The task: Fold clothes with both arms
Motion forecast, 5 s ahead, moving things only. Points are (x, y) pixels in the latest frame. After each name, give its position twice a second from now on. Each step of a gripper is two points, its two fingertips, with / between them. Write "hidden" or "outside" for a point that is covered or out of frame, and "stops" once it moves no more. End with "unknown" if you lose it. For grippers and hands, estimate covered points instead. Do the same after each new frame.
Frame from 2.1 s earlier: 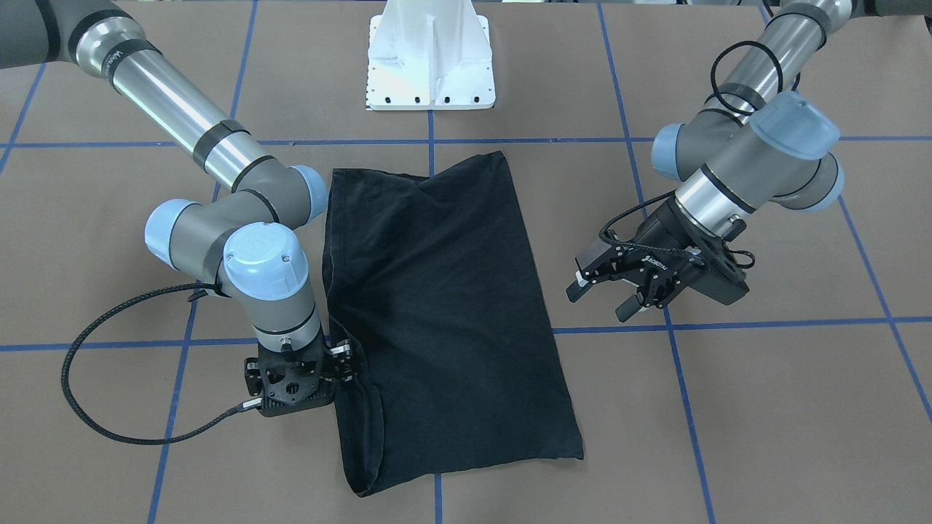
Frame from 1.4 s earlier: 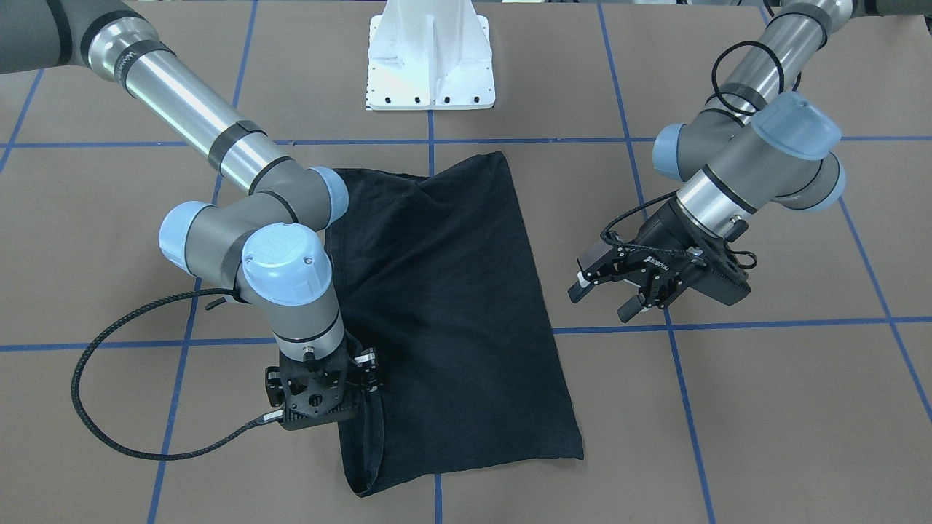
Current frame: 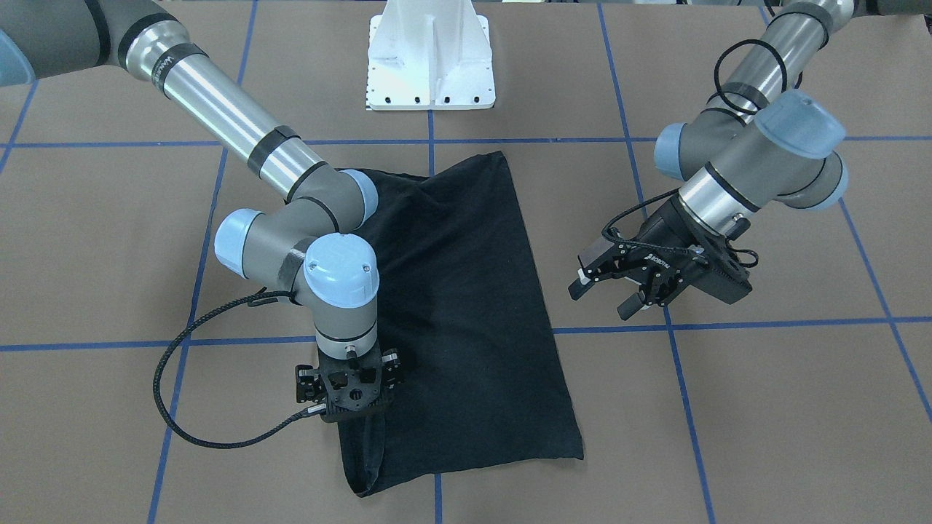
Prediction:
robot's left gripper: (618, 315)/(573, 296) (618, 315)/(573, 295) (618, 315)/(573, 296) (618, 315)/(573, 296) (620, 315)/(575, 296) (621, 315)/(576, 296) (619, 315)/(575, 296) (618, 314)/(573, 296) (618, 314)/(573, 296) (617, 314)/(572, 296) (595, 274)/(554, 255)
robot's right gripper: (380, 394)/(324, 406) (363, 406)/(305, 419) (340, 415)/(281, 429) (344, 421)/(283, 436) (363, 421)/(301, 435) (363, 419)/(303, 432) (363, 428)/(303, 440) (357, 431)/(297, 443) (334, 439)/(273, 451) (321, 450)/(257, 462) (318, 391)/(251, 401)

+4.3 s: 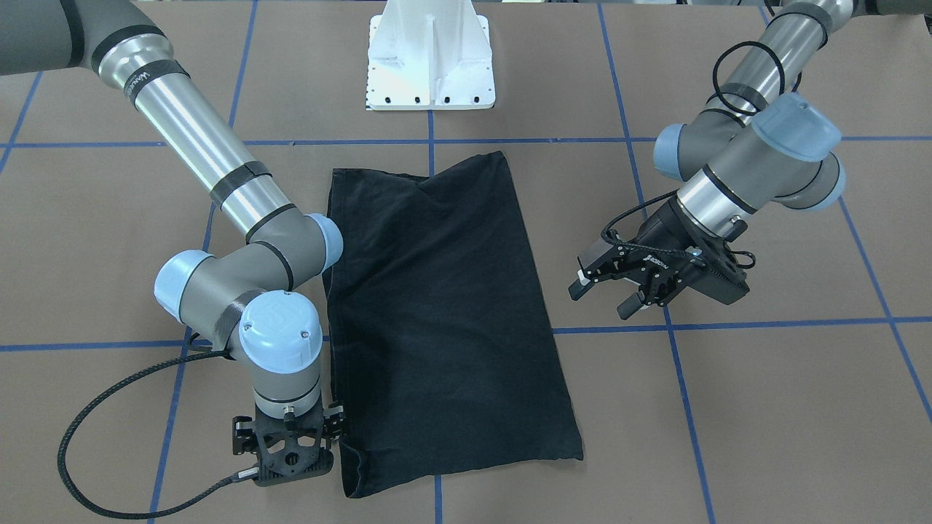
robot's left gripper: (618, 315)/(573, 296) (608, 302)/(565, 283) (567, 226)/(530, 207) (515, 172)/(483, 159) (509, 159)/(480, 153) (508, 155)/(480, 153) (506, 155)/(479, 155) (503, 160)/(479, 160) (494, 160)/(481, 160) (485, 154)/(483, 154) (481, 149)/(480, 149)
robot's right gripper: (323, 445)/(261, 457) (324, 432)/(258, 444) (304, 338)/(239, 343) (280, 252)/(224, 251) (293, 202)/(242, 200) (296, 197)/(245, 194) (293, 198)/(243, 195) (293, 197)/(243, 194) (288, 199)/(238, 196) (296, 199)/(248, 196) (331, 201)/(285, 196)

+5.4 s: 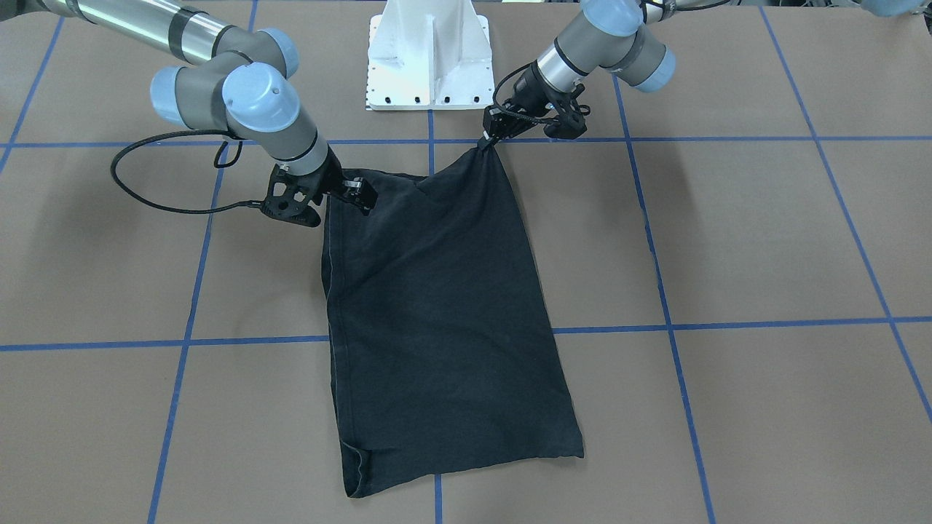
dark folded shirt: (441, 325) (441, 325) (441, 325) (441, 325) (441, 325) (440, 322) (438, 316) (438, 314) (438, 312) (436, 295) (430, 271)
robot's left gripper: (481, 149)/(480, 149) (482, 149)/(481, 149) (483, 149)/(481, 149) (483, 149)/(481, 149) (482, 149)/(480, 148) (482, 148)/(481, 148) (482, 147)/(480, 147) (481, 147)/(480, 146) (480, 143)/(479, 143) (479, 131)/(477, 131) (487, 92)/(485, 91)
robot's right gripper: (364, 211)/(320, 202) (371, 203)/(329, 193) (373, 198)/(331, 186) (372, 192)/(330, 180) (371, 190)/(330, 178) (371, 190)/(330, 177) (363, 188)/(338, 180) (354, 187)/(348, 184) (355, 183)/(354, 182) (361, 164)/(360, 163) (363, 116)/(362, 115)

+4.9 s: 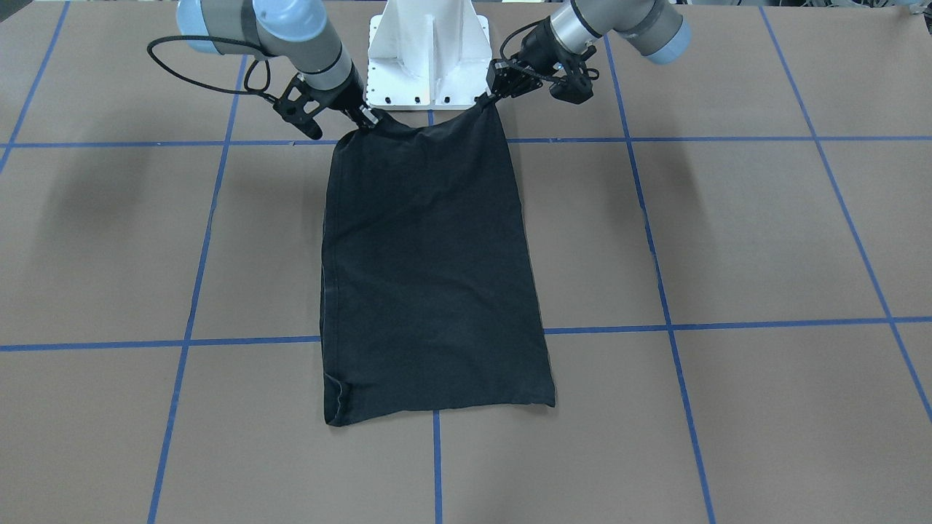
dark folded shirt: (431, 269) (428, 276) (425, 283) (422, 289) (424, 294) (425, 299) stops
robot's left gripper: (482, 105)/(481, 105) (492, 76)/(491, 76) (487, 129)/(485, 128) (534, 230)/(533, 230) (541, 250)/(540, 250) (538, 271)/(537, 271) (539, 272)/(534, 273) (551, 268)/(519, 272) (586, 282)/(547, 284) (692, 315)/(649, 313) (838, 339)/(779, 329)
robot's right gripper: (367, 131)/(366, 130) (359, 99)/(358, 99) (342, 127)/(341, 126) (330, 203)/(328, 202) (332, 276)/(331, 275) (338, 304)/(337, 303) (348, 315)/(346, 314) (352, 336)/(328, 310) (337, 350)/(305, 314) (204, 369)/(161, 334) outside

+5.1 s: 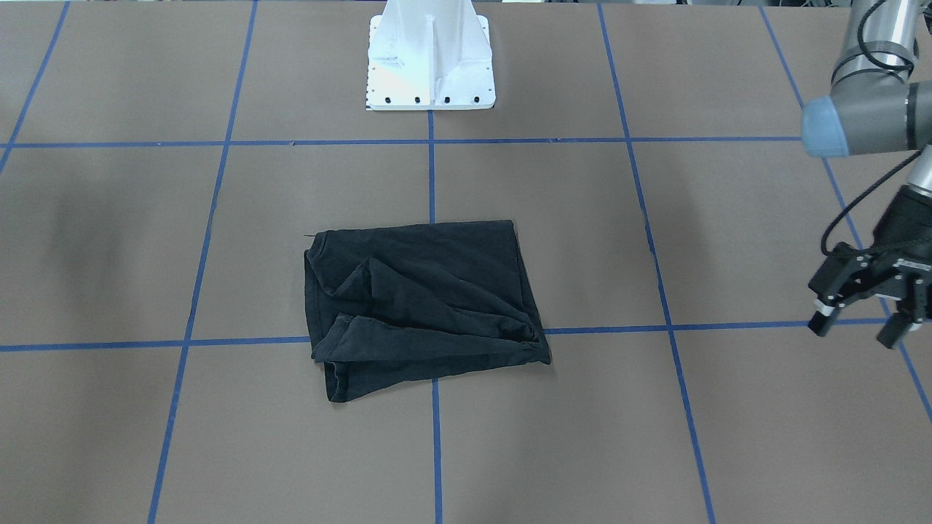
robot's left gripper: (875, 343)/(812, 332) (929, 355)/(862, 346) outside/(910, 348) outside outside outside outside outside outside outside outside

